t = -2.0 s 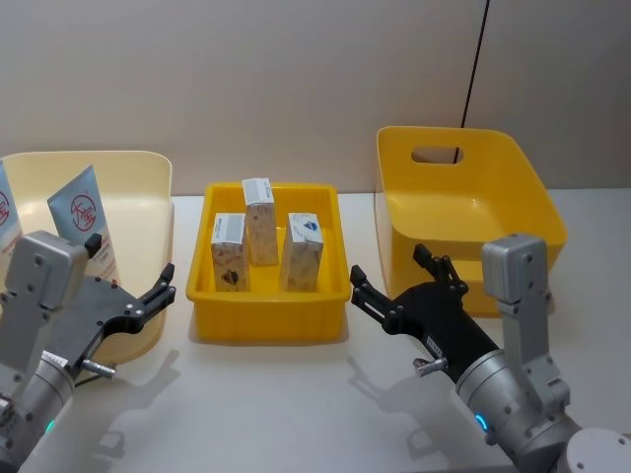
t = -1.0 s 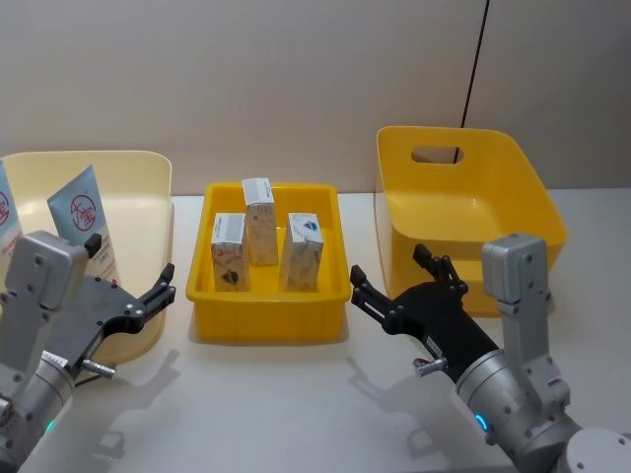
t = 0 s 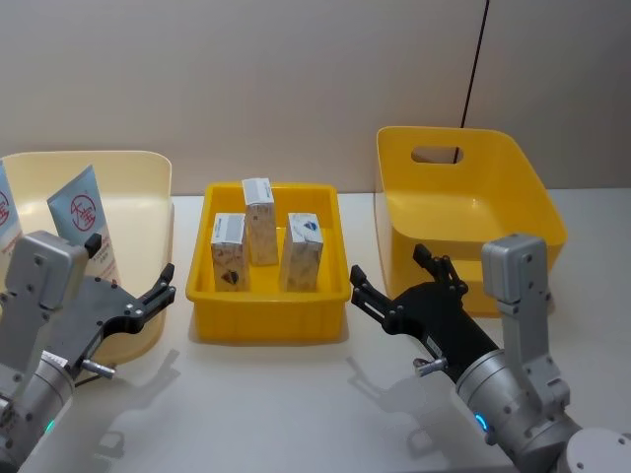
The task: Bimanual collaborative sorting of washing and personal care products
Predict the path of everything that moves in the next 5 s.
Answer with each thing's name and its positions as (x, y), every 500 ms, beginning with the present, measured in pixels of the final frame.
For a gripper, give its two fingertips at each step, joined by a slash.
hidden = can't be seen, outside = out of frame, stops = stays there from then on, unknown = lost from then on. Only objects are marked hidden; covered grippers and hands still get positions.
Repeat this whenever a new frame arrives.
left gripper: (96, 238)/(170, 268) (88, 239)/(161, 268) (79, 239)/(153, 267) (68, 242)/(142, 268) (44, 250)/(118, 271) (33, 246)/(105, 260) (39, 235)/(107, 244) (51, 225)/(122, 229) (57, 220)/(124, 218) (75, 217)/(112, 213) (81, 216)/(109, 213)

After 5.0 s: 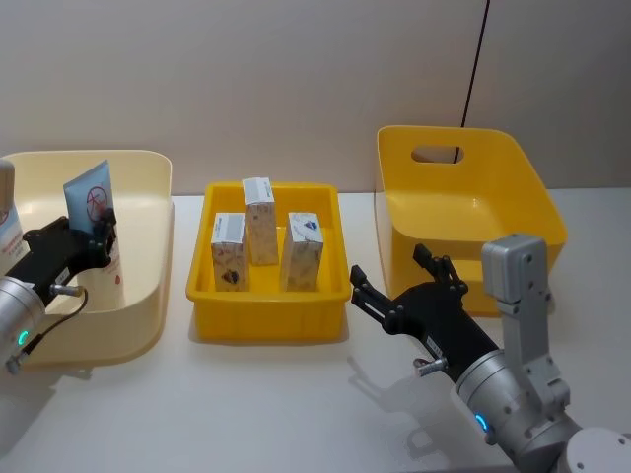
blue and white tube: (96, 235) (87, 214) (73, 162) (104, 152) (166, 172) (215, 196) (230, 204) (234, 206) (236, 207) stops
left gripper: (81, 216)/(109, 213) (72, 192)/(102, 188) (55, 142)/(87, 138) (83, 131)/(117, 127) (144, 147)/(179, 147) (195, 170)/(231, 173) (211, 177)/(246, 181) (216, 179)/(251, 184) (219, 180)/(254, 185) stops
right gripper: (356, 270)/(420, 249) (356, 270)/(420, 249) (356, 270)/(420, 249) (354, 270)/(418, 249) (351, 270)/(415, 248) (351, 270)/(415, 248) (343, 270)/(405, 245) (310, 272)/(368, 238) (267, 275)/(321, 234) (242, 272)/(297, 231) (222, 268)/(278, 229)

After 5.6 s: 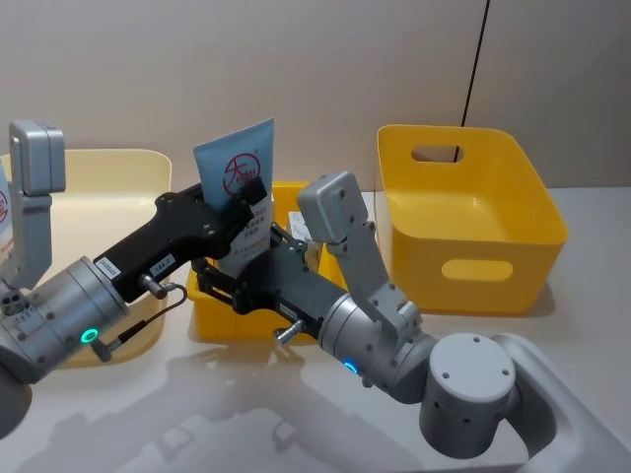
blue and white tube: (240, 209) (241, 210) (242, 210) (250, 207) (300, 192) (376, 169) (418, 150) (450, 146) (459, 148) (458, 189) (450, 220)
left gripper: (223, 179)/(258, 184) (225, 179)/(260, 185) (221, 174)/(269, 189) (222, 169)/(276, 194) stops
right gripper: (198, 263)/(255, 226) (200, 260)/(243, 231) (201, 259)/(238, 234) (209, 256)/(245, 231) (257, 232)/(297, 211) (328, 197)/(373, 181) (373, 173)/(420, 162) (409, 169)/(455, 160) (421, 171)/(466, 164) (413, 176)/(475, 167) (412, 176)/(478, 167)

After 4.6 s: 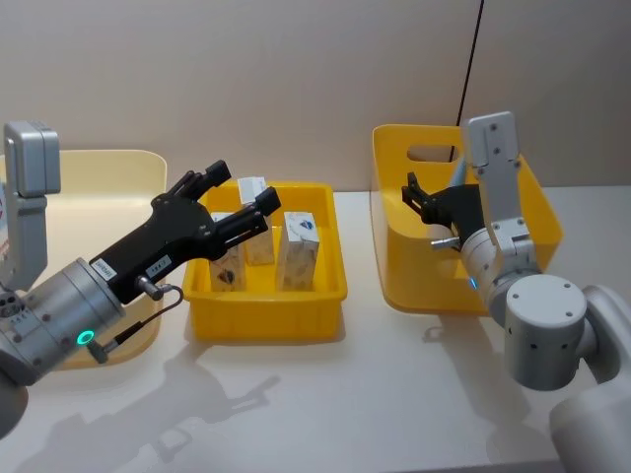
blue and white tube: (457, 199) (450, 220) stops
left gripper: (223, 167)/(273, 195) (225, 167)/(275, 195) (228, 167)/(278, 194) (226, 170)/(277, 197) (197, 191)/(253, 220) (162, 217)/(225, 247) (120, 233)/(190, 263) (99, 238)/(172, 267) (93, 239)/(167, 269) stops
right gripper: (411, 177)/(477, 168) (412, 176)/(478, 166) (402, 159)/(469, 145) (389, 156)/(457, 139) (375, 197)/(442, 178) (362, 248)/(427, 228) (357, 268)/(421, 247) (354, 269)/(418, 249) (336, 254)/(398, 234) (312, 238)/(372, 217) (286, 232)/(346, 211)

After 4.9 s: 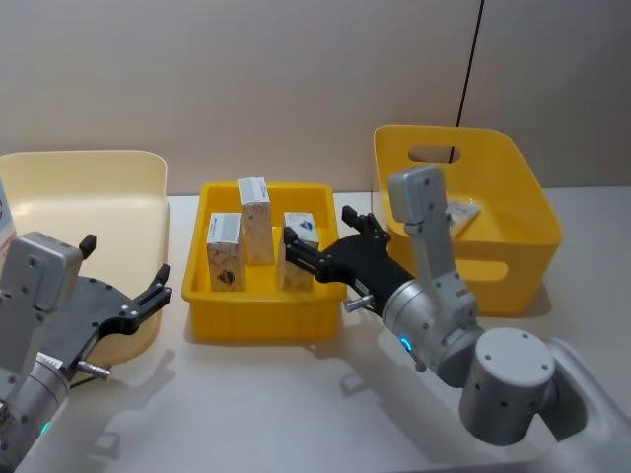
white carton with blue logo: (301, 252) (301, 252) (301, 252) (301, 252) (298, 251) (294, 251) (302, 221) (312, 184) (364, 138) (429, 136) (477, 155)
right gripper: (288, 232)/(348, 211) (277, 234)/(337, 214) (271, 237)/(331, 218) (267, 242)/(326, 226) (271, 243)/(319, 232) (278, 243)/(314, 233) (290, 211)/(323, 202) (302, 171)/(336, 163) (350, 124)/(386, 119) (414, 120)/(451, 118) (465, 137)/(503, 138)

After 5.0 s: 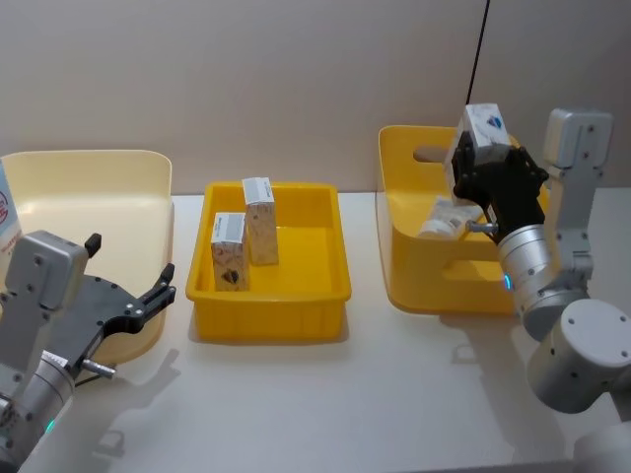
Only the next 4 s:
white carton with blue logo: (477, 155) (463, 182) (450, 200) (426, 225) (410, 228) stops
right gripper: (465, 137)/(503, 138) (452, 161)/(487, 163) (440, 173)/(479, 175) (426, 177)/(484, 179) (417, 171)/(482, 173) (406, 147)/(473, 146) (396, 154)/(462, 148) (379, 199)/(444, 187) (356, 257)/(421, 237)

